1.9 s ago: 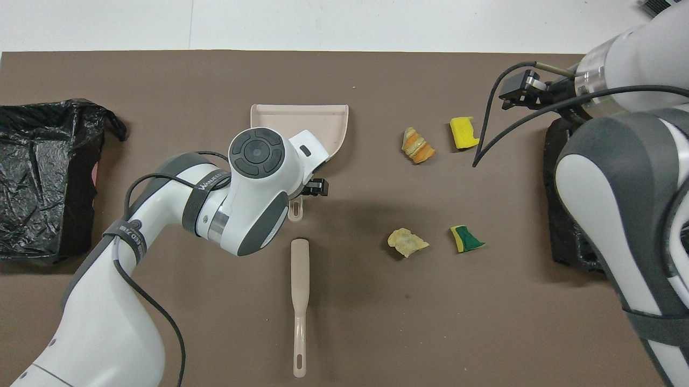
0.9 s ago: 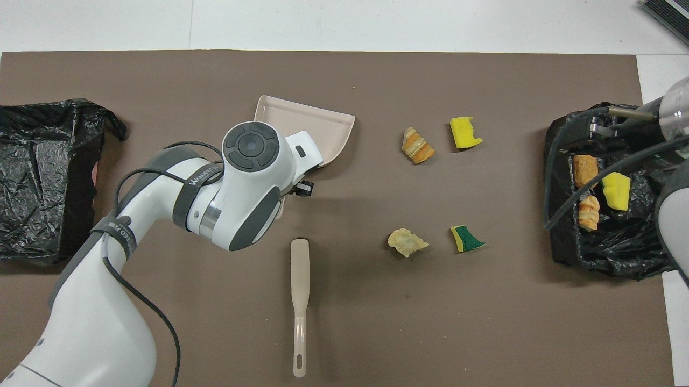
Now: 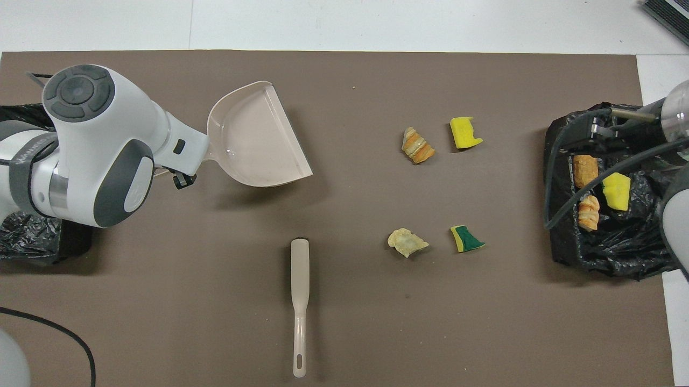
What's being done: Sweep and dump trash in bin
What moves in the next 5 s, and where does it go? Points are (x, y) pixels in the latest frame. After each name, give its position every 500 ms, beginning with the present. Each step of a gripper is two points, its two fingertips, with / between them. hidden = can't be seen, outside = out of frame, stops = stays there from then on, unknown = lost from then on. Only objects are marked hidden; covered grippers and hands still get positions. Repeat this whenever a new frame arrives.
beige dustpan: (243, 142) (190, 151) (188, 156) (191, 159) (202, 158) (206, 157) (208, 159) (209, 162) (218, 165) (249, 173) (265, 187)
beige hand brush: (300, 305) (300, 305) (300, 305) (300, 305) (300, 305) (300, 305) (300, 305) (300, 305) (299, 306) (302, 301) (336, 287)
robot's left gripper: (175, 167)/(172, 153) (127, 168)/(124, 154) (125, 176)/(122, 162) (129, 174)/(126, 160) (144, 177)/(140, 164) (150, 179)/(146, 166) (150, 183)/(146, 171) (150, 185)/(146, 172) (166, 186)/(162, 173) (194, 190)/(191, 177) (218, 208)/(216, 195)
robot's right gripper: (620, 167)/(561, 153) (617, 167)/(557, 153) (549, 181)/(491, 173) (423, 251)/(372, 247) (368, 300)/(321, 294) (336, 317)/(294, 315) (325, 322)/(289, 323) (318, 335)/(286, 338) (306, 340)/(294, 341) (306, 334)/(295, 335) (351, 315)/(339, 314)

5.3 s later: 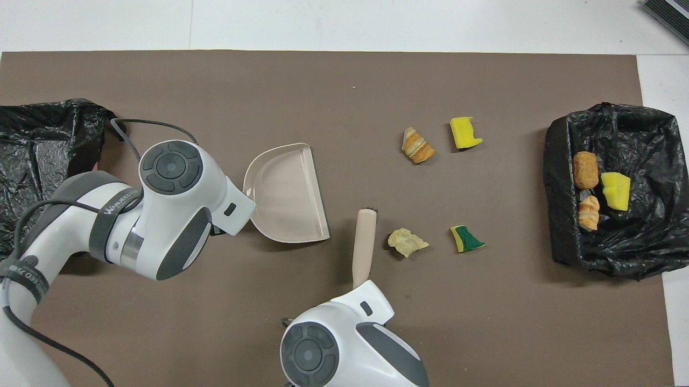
beige dustpan: (276, 197) (284, 212) (295, 215) (298, 216) (298, 216) (298, 216) (298, 216) (298, 214) stops
beige hand brush: (360, 277) (445, 274) (475, 280) (490, 292) (460, 267) (435, 239) (432, 228) hidden (393, 276) (381, 255) (369, 232)
green and yellow sponge piece: (466, 239) (466, 239) (466, 239) (466, 239) (444, 226) (422, 210) (415, 200) (415, 200) (413, 199) (394, 188) (371, 171)
pale bread scrap: (407, 242) (407, 242) (407, 242) (407, 242) (407, 242) (405, 241) (402, 239) (402, 238) (402, 233) (382, 213) (363, 195)
robot's left gripper: (226, 221)/(224, 208) (229, 228)/(227, 214) (245, 239)/(241, 226) (245, 238)/(241, 226) (245, 238)/(241, 226) (245, 238)/(241, 225) (246, 238)/(241, 226) (247, 239)/(242, 226) (250, 236)/(245, 223) stops
robot's right gripper: (386, 312)/(374, 308) (434, 306)/(423, 301) (481, 317)/(469, 313) (485, 331)/(473, 327) (443, 306)/(432, 301) (416, 253)/(406, 247) (426, 281)/(414, 275) (390, 313)/(381, 304) (374, 292)/(366, 285) (363, 269)/(353, 264) (358, 265)/(346, 262)

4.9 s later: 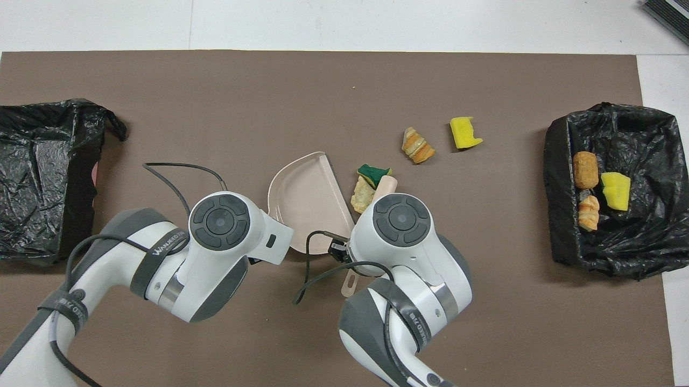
beige dustpan: (300, 211) (301, 208) (300, 204) (300, 204) (300, 204) (299, 204) (299, 204) (298, 203) (292, 200) (273, 186) (273, 186)
beige hand brush: (368, 235) (377, 216) (437, 183) (496, 163) (518, 165) (442, 163) (390, 186) (338, 220) hidden (343, 212) (348, 204)
striped croissant piece: (418, 145) (418, 145) (418, 145) (418, 145) (418, 145) (388, 156) (346, 179) (294, 214) (289, 211) (272, 196) (270, 195)
yellow sponge piece: (464, 132) (464, 132) (464, 132) (464, 132) (464, 132) (403, 140) (357, 162) (305, 193) (298, 190) (286, 168) (285, 168)
green and yellow sponge piece: (374, 175) (362, 158) (361, 155) (361, 155) (361, 155) (357, 156) (327, 163) (297, 170) (295, 165) (307, 142) (308, 143)
pale bread scrap: (363, 195) (362, 195) (362, 195) (362, 195) (362, 195) (361, 195) (350, 206) (316, 229) (311, 224) (304, 202) (301, 202)
robot's left gripper: (250, 235)/(245, 223) (251, 235)/(245, 223) (252, 233)/(246, 222) (252, 234)/(246, 222) (252, 234)/(246, 222) (252, 234)/(245, 222) (253, 235)/(246, 223) (252, 235)/(245, 223) (246, 234)/(238, 223) (236, 226)/(227, 215) (234, 226)/(227, 214)
robot's right gripper: (355, 267)/(344, 263) (378, 253)/(367, 253) (453, 212)/(442, 214) (528, 187)/(517, 191) (520, 184)/(510, 188) (450, 185)/(440, 189) (388, 222)/(378, 226) (355, 253)/(345, 257) (354, 260)/(343, 265) (361, 250)/(350, 254) (377, 225)/(365, 229)

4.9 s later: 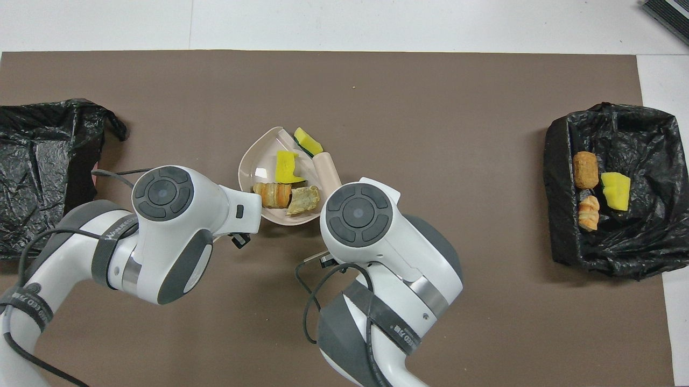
beige dustpan: (273, 185) (269, 191) (268, 193) (268, 194) (266, 193) (261, 188) (253, 180) (244, 172) (238, 163) (230, 155) (228, 151)
beige hand brush: (342, 212) (367, 174) (351, 179) (327, 196) hidden hidden hidden (310, 178) (308, 178) (283, 217) (272, 236)
striped croissant piece: (272, 195) (263, 198) (262, 199) (262, 202) (261, 204) (257, 200) (250, 192) (243, 185) (238, 177) (225, 169) (222, 165)
yellow sponge piece: (286, 167) (281, 174) (280, 175) (278, 181) (271, 185) (264, 181) (259, 170) (254, 159) (252, 151) (232, 143) (224, 144)
green and yellow sponge piece: (307, 141) (311, 152) (307, 155) (295, 171) (282, 184) (275, 183) (272, 169) (270, 156) (268, 152) (253, 147) (249, 156)
pale bread scrap: (304, 200) (292, 209) (292, 211) (291, 215) (286, 217) (280, 213) (276, 204) (272, 194) (268, 185) (259, 172) (257, 170)
robot's left gripper: (235, 225)/(227, 215) (220, 222)/(214, 210) (218, 223)/(212, 211) (218, 224)/(212, 212) (218, 223)/(211, 212) (213, 220)/(207, 209) (206, 214)/(199, 203) (202, 210)/(194, 200) (196, 204)/(187, 194) (185, 199)/(176, 189) (185, 195)/(175, 186)
robot's right gripper: (366, 237)/(355, 241) (384, 202)/(374, 206) (369, 198)/(360, 203) (345, 223)/(335, 229) (327, 244)/(317, 250) (330, 236)/(320, 242) (331, 218)/(322, 224) (336, 208)/(326, 215) (328, 214)/(318, 221) (308, 254)/(297, 262) (302, 273)/(291, 281)

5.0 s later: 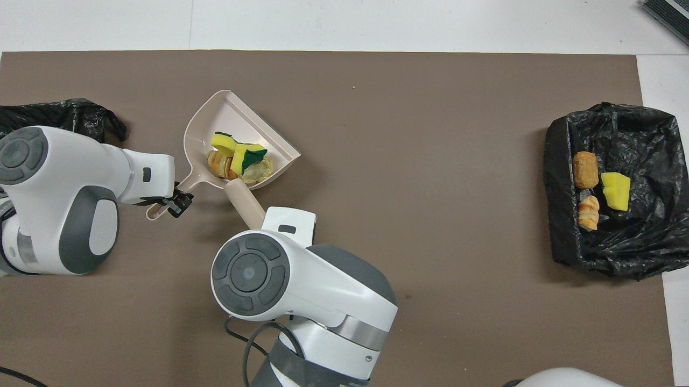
beige dustpan: (228, 151) (222, 145) (204, 143) (127, 138) (69, 138) (18, 165) hidden hidden hidden (59, 77) (143, 86)
beige hand brush: (271, 236) (286, 225) (318, 237) (334, 258) (337, 275) (341, 295) (336, 313) (334, 318) (334, 319) (325, 320) (318, 320)
striped croissant piece: (222, 164) (219, 160) (201, 159) (126, 156) (68, 158) hidden hidden (47, 224) stops
yellow sponge piece: (224, 144) (228, 131) (210, 130) (132, 123) (74, 124) hidden (3, 135) (13, 127) (16, 124) (16, 125) hidden
green and yellow sponge piece: (249, 157) (247, 134) (231, 130) (154, 121) (98, 121) hidden (16, 176) (34, 172) (36, 171) (39, 168) hidden
pale bread scrap: (257, 170) (251, 162) (232, 163) (159, 155) (104, 155) (30, 179) (15, 204) (27, 202) (27, 201) (33, 197) hidden
robot's left gripper: (184, 195)/(175, 185) (178, 191)/(168, 181) (152, 190)/(143, 180) (74, 191)/(62, 182) outside outside outside outside outside outside (143, 144)/(125, 140)
robot's right gripper: (302, 273)/(290, 281) (320, 267)/(308, 275) (353, 283)/(340, 289) (359, 304)/(345, 306) (344, 327)/(331, 327) (344, 336)/(331, 334) (340, 353)/(328, 353) (339, 354)/(328, 354) (331, 354)/(319, 355) (327, 355)/(316, 355) (323, 343)/(303, 343)

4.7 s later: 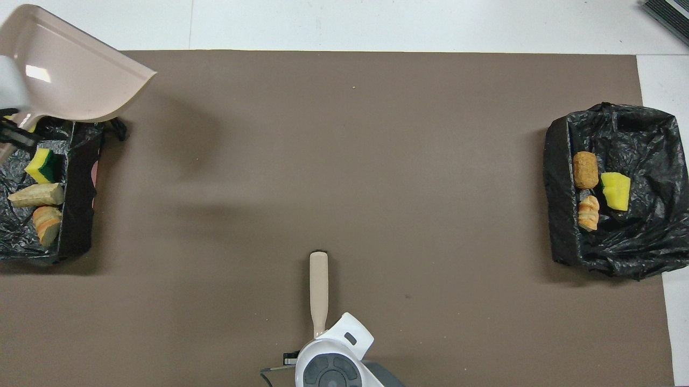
beige dustpan: (59, 77) (211, 94) (273, 111) (300, 125) (332, 146) stops
robot's left gripper: (41, 138)/(21, 130) (210, 154)/(194, 152) (295, 170)/(281, 170) (320, 185)/(307, 184) (332, 189)/(319, 188) (317, 167)/(279, 170) (260, 156)/(216, 161) (152, 159)/(101, 160) (104, 162)/(48, 162) (71, 187)/(4, 186) (75, 189)/(9, 187)
robot's right gripper: (324, 352)/(309, 352) (331, 328)/(303, 327) (398, 290)/(360, 283) (509, 246)/(465, 235) (606, 187)/(553, 173) (641, 153)/(582, 139) (654, 171)/(590, 157) (641, 181)/(579, 167) (640, 180)/(578, 170) stops

